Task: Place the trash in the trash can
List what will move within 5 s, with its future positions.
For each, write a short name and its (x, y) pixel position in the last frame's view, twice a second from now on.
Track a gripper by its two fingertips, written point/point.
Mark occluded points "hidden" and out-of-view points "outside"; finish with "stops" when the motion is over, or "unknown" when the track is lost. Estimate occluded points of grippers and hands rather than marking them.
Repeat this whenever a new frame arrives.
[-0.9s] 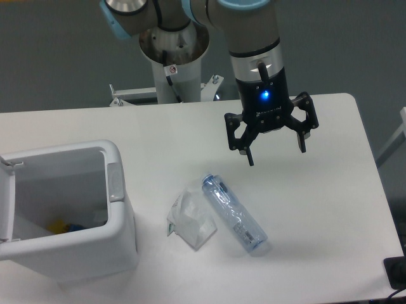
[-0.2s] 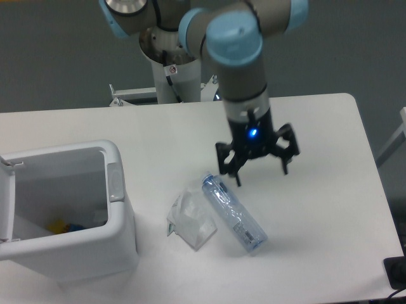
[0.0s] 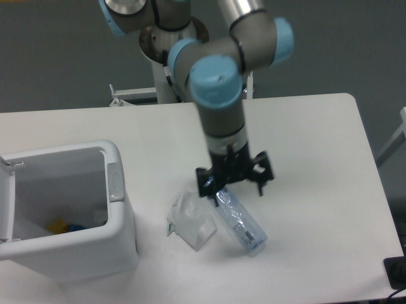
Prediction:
crumpled white wrapper: (191, 220) (191, 220) (192, 222) (200, 231) (209, 228) (171, 209) (87, 204) (70, 214) (75, 219) stops
gripper: (258, 194)/(219, 204) (211, 227)/(174, 232) (204, 227)/(178, 230) (192, 230)/(192, 230) (213, 235)/(213, 235) (167, 191)/(167, 191) (39, 194)/(39, 194) (74, 194)/(19, 180) (161, 178)/(108, 171) (282, 185)/(250, 198) (281, 221)/(251, 238)

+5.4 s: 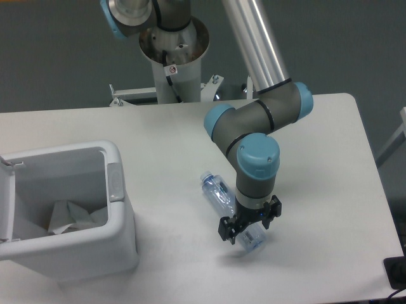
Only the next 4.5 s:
clear plastic bottle: (235, 214) (234, 214) (233, 213) (236, 212) (242, 210) (247, 217) (164, 196) (72, 195) (44, 209) (69, 200)
gripper: (264, 226)/(232, 240) (263, 228)/(233, 242) (260, 231)/(236, 242) (259, 232)/(239, 242) (262, 233)/(242, 242) (274, 239)/(247, 247) (195, 218)/(153, 213) (80, 215)/(36, 204) (50, 239)/(9, 226) (74, 219)/(11, 201)

